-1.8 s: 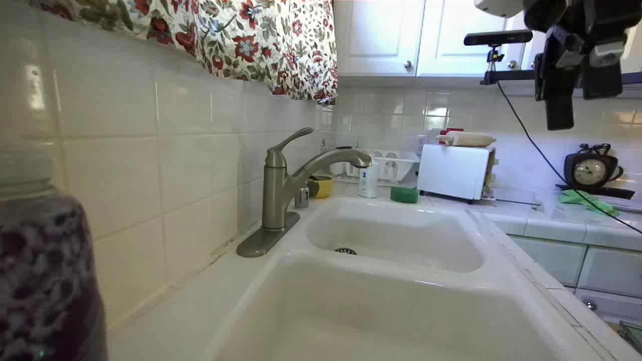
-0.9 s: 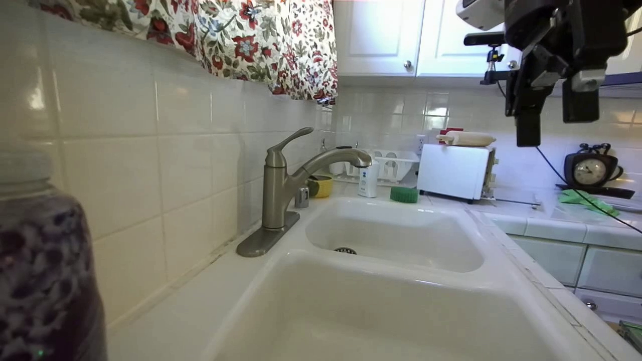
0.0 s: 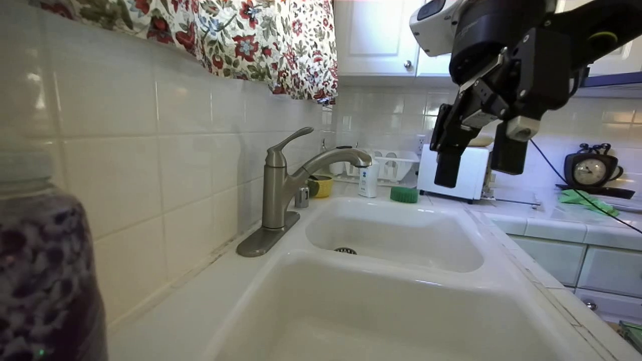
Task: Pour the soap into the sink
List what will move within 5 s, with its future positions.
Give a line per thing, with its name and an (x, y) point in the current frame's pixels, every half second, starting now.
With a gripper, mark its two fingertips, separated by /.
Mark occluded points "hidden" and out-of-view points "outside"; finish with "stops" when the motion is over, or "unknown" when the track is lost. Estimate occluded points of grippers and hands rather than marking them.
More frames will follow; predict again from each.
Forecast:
gripper: (446, 187)/(501, 174) (443, 188)/(497, 177) (407, 228)/(473, 238) (332, 241)/(367, 277) (263, 244)/(280, 300) (205, 262)/(202, 343) (178, 276)/(163, 360) (177, 275)/(161, 359) (137, 261)/(98, 352) (101, 264)/outside (66, 268)/outside

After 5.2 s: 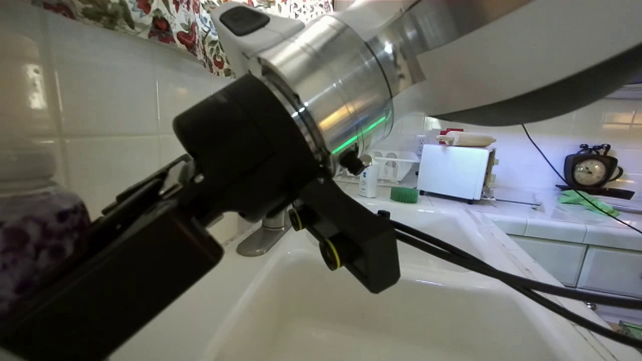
purple dish soap bottle: (34, 323) (32, 323) (36, 319) (39, 314) (35, 300) (6, 261) (3, 316) (5, 341) (9, 341) (18, 343) (17, 349)
gripper: (56, 269)/outside (23, 298)/outside outside outside outside outside outside outside outside (12, 295)/outside (18, 343)/outside

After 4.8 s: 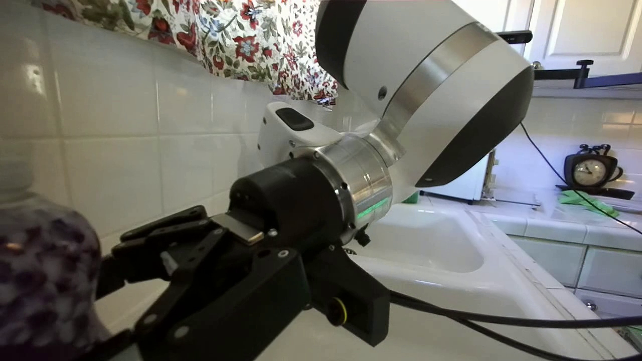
purple dish soap bottle: (24, 345) (7, 356) (9, 354) (10, 353) (11, 337) (44, 279) (186, 229) (362, 208) (449, 241) (483, 184) (514, 135)
gripper: (37, 320)/outside outside outside outside outside outside (189, 209)/(195, 237) (351, 194)/(392, 215) (422, 230)/(457, 252) (459, 195)/(487, 207) (491, 126)/(521, 131)

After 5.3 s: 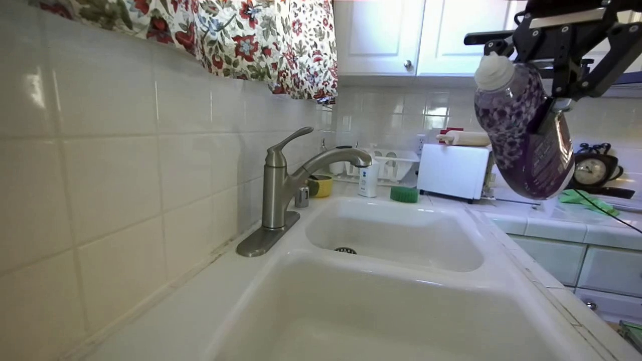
purple dish soap bottle: (526, 132) (505, 140) (478, 147) (466, 158) (464, 157) (465, 159) (463, 159) (460, 157) (454, 155) (450, 155) (448, 156)
gripper: (500, 129)/(533, 134) (483, 138)/(512, 143) (457, 147)/(484, 151) (448, 159)/(474, 162) (449, 159)/(476, 159) (451, 163)/(477, 162) (453, 162)/(478, 160) (449, 157)/(474, 154) (443, 156)/(468, 153) (439, 157)/(463, 154) (437, 158)/(461, 155)

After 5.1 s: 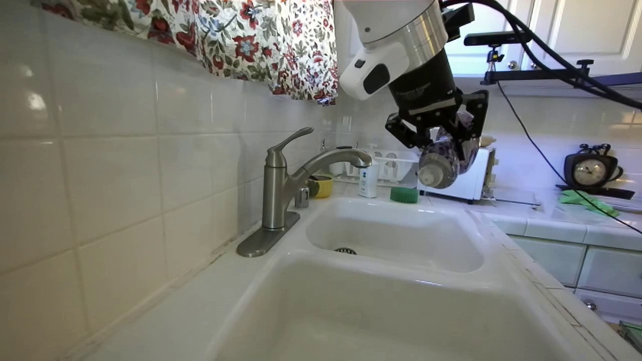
purple dish soap bottle: (447, 156) (450, 172) (425, 187) (413, 204) (406, 208) (378, 201) (328, 176) (285, 161) (170, 150) (127, 215) (178, 263)
gripper: (437, 158)/(461, 156) (434, 175)/(458, 175) (408, 187)/(428, 191) (395, 202)/(412, 210) (388, 205)/(405, 214) (360, 192)/(372, 201) (314, 169)/(319, 178) (271, 143)/(269, 150) (162, 112)/(123, 115) (129, 197)/(92, 221) (180, 245)/(169, 270)

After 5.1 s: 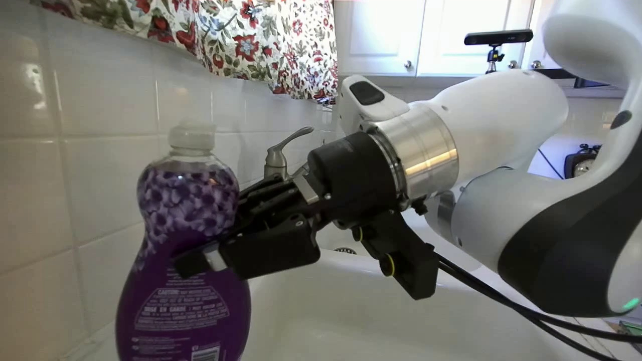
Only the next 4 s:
purple dish soap bottle: (186, 269) (128, 290) (57, 325) (26, 348) (18, 352) (21, 350) (25, 344) stops
gripper: (182, 246)/(172, 271) (130, 253)/(116, 288) (60, 298)/(33, 352) (15, 333)/outside (3, 286)/outside (196, 238)/(203, 312) (263, 171)/(316, 171) (376, 117)/(452, 98) (431, 110)/(508, 88)

